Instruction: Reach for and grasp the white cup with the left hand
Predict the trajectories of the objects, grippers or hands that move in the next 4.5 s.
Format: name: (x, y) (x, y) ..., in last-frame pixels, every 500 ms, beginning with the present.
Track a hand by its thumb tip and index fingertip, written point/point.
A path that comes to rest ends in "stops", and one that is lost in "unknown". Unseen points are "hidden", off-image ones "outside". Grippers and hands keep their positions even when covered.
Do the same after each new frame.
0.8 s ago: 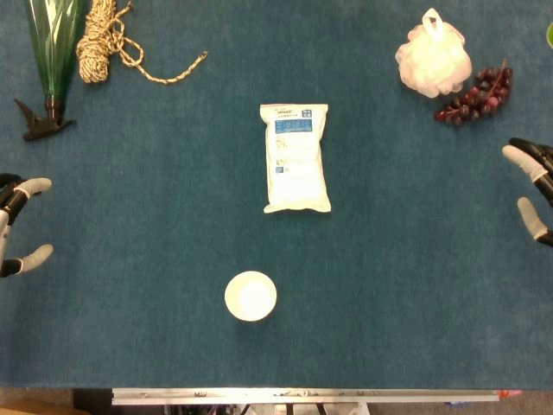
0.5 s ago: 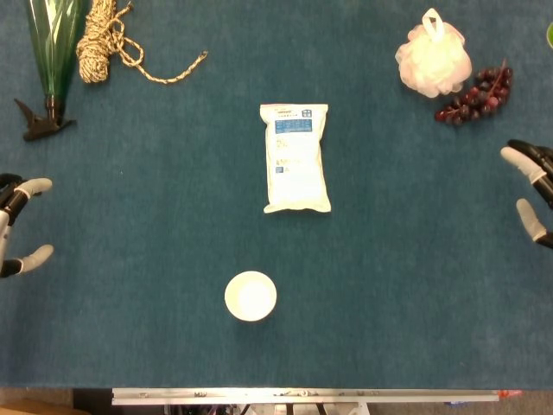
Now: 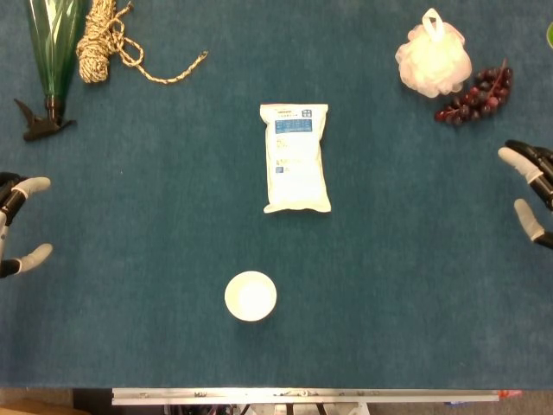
left robot hand: (49, 247)/(48, 182) (53, 246)/(50, 181) (53, 244)/(50, 180) (38, 231)/(45, 170) (15, 216)/(36, 154) (36, 233)/(65, 171) (100, 266)/(153, 217) (163, 294)/(234, 259) (197, 299)/(272, 271) (207, 291)/(283, 263)

